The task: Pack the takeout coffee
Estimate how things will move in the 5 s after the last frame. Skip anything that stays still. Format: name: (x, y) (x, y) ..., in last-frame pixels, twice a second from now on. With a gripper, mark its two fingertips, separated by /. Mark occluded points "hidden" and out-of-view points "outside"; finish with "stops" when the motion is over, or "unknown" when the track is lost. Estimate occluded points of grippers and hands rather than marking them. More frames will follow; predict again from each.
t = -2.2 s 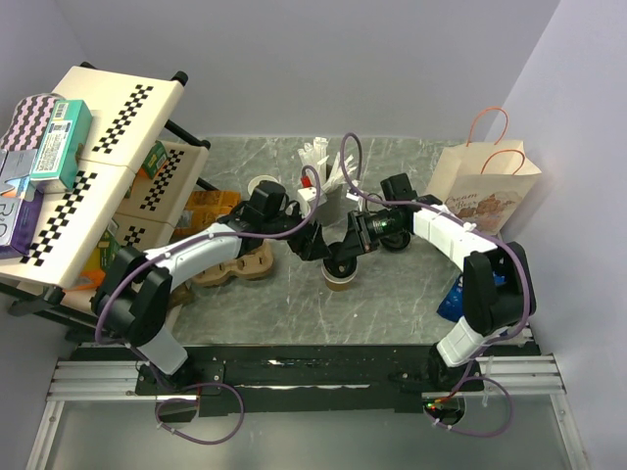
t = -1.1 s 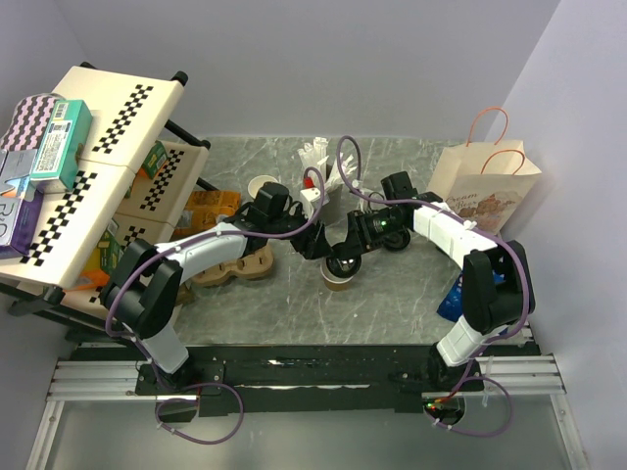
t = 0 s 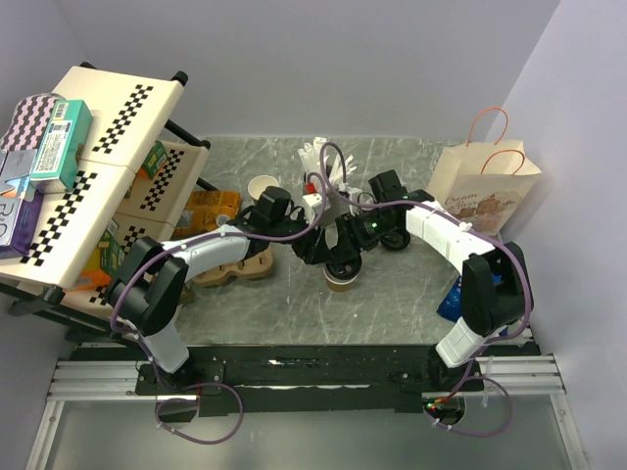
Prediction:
robot's right gripper: (334, 261)/(346, 254) (334, 265)/(347, 254) (336, 264)/(351, 250) (334, 266)/(352, 248) (331, 267)/(350, 249) (328, 270)/(346, 251) (326, 271)/(343, 252) (342, 255)/(360, 237) (355, 283)/(365, 254) (350, 284)/(358, 256) (346, 284)/(353, 258)

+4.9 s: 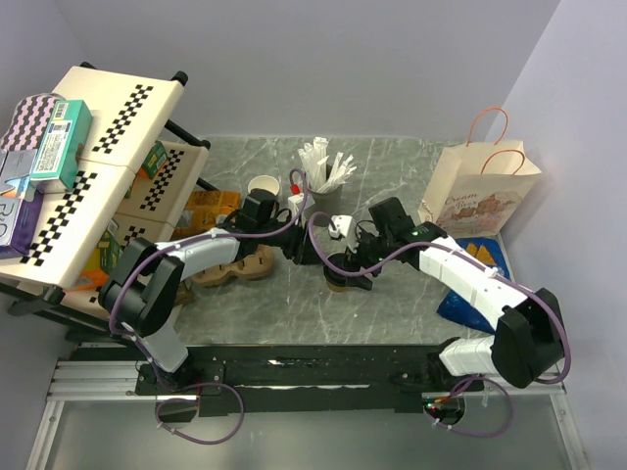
robot's right gripper: (347, 284)/(354, 258) (345, 283)/(352, 257) (345, 281)/(353, 256) (341, 285)/(350, 257) (342, 277)/(353, 251) (335, 283)/(341, 252) (337, 281)/(343, 250) (338, 277)/(346, 245) (338, 277)/(346, 246) (339, 280)/(346, 249) (340, 282)/(347, 252)

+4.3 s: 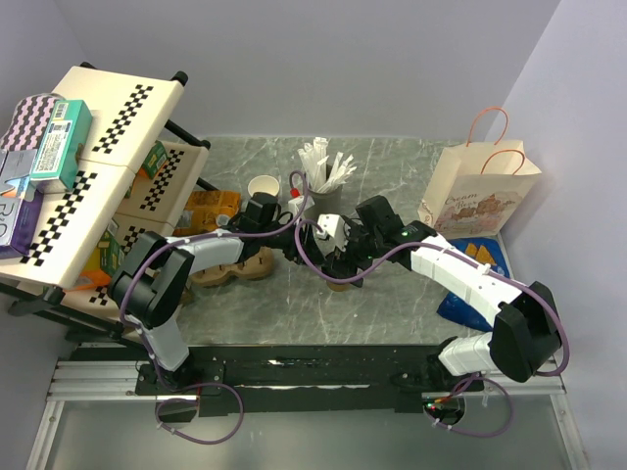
robot's right gripper: (339, 279)/(346, 248) (339, 280)/(346, 250) (340, 283)/(347, 255) (338, 278)/(345, 255) (336, 279)/(342, 257) (336, 280)/(342, 256) (340, 278)/(349, 253) (346, 269)/(359, 263) (348, 266)/(359, 269) (350, 268)/(358, 274) (348, 269)/(358, 277)

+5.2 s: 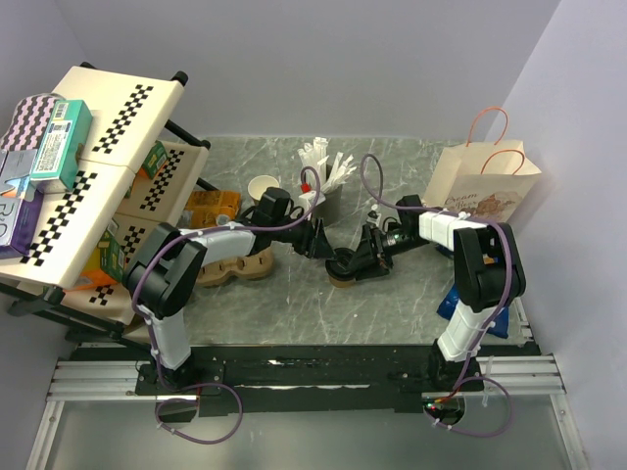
robot's left gripper: (326, 253)/(335, 258) (326, 253)/(334, 258) (326, 257)/(334, 260) (326, 267)/(334, 264) (326, 259)/(336, 260) (320, 250)/(328, 258) (333, 248)/(336, 277) (348, 249)/(351, 279) (349, 247)/(353, 276) (344, 245)/(350, 277) (350, 244)/(356, 274)
robot's right gripper: (347, 271)/(356, 279) (348, 269)/(357, 277) (351, 268)/(361, 272) (351, 269)/(360, 274) (352, 265)/(364, 266) (358, 253)/(372, 243) (376, 235)/(396, 212) (383, 246)/(405, 224) (384, 248)/(407, 228) (386, 254)/(406, 230) (385, 258)/(404, 235)

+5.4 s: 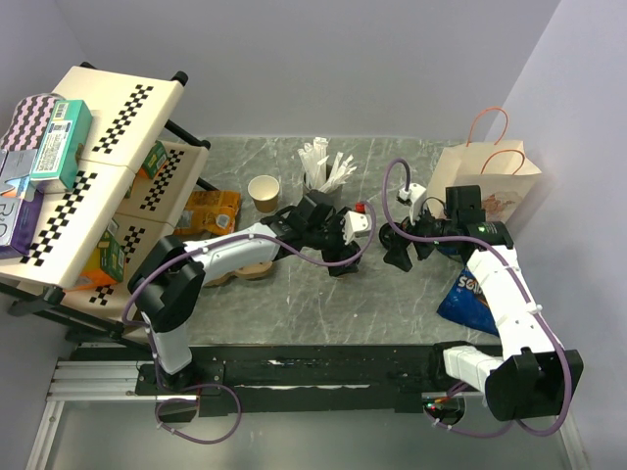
black cup lid: (345, 253) (340, 251) (338, 252) (338, 253) (338, 253) (330, 248) (300, 227) (279, 213) stops
brown paper coffee cup: (344, 258) (340, 258) (338, 258) (338, 258) (338, 258) (330, 254) (300, 235) (279, 220) stops
robot's left gripper: (352, 244)/(358, 271) (347, 238)/(356, 266) (339, 231)/(350, 259) (337, 237)/(348, 263) (335, 237)/(345, 263) (329, 235)/(338, 258) (290, 214)/(302, 233) (272, 201)/(287, 218) (271, 197)/(289, 216) (261, 175)/(282, 195) (228, 242)/(248, 247)

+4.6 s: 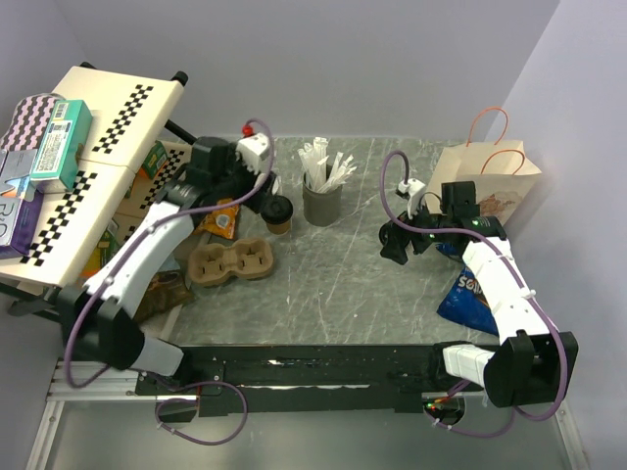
cardboard cup carrier: (231, 261) (231, 261) (231, 261) (231, 261) (231, 261) (231, 261) (231, 261) (231, 260) (232, 254) (234, 244) (267, 257)
robot's left gripper: (250, 179)/(273, 197) (226, 243)/(246, 247) (232, 240)/(244, 259) (233, 243)/(235, 260) (232, 248)/(233, 263) (231, 247)/(233, 262) (230, 249)/(232, 264) (231, 251)/(232, 264) (230, 253)/(231, 261) (234, 237)/(235, 245) (267, 249)/(266, 258)
robot's right gripper: (381, 253)/(402, 234) (379, 246)/(399, 228) (378, 246)/(399, 228) (378, 247)/(398, 228) (378, 250)/(398, 232) (378, 250)/(398, 232) (378, 249)/(398, 231) (377, 250)/(398, 232) (377, 249)/(396, 232) (377, 242)/(397, 225) (418, 154)/(452, 139)

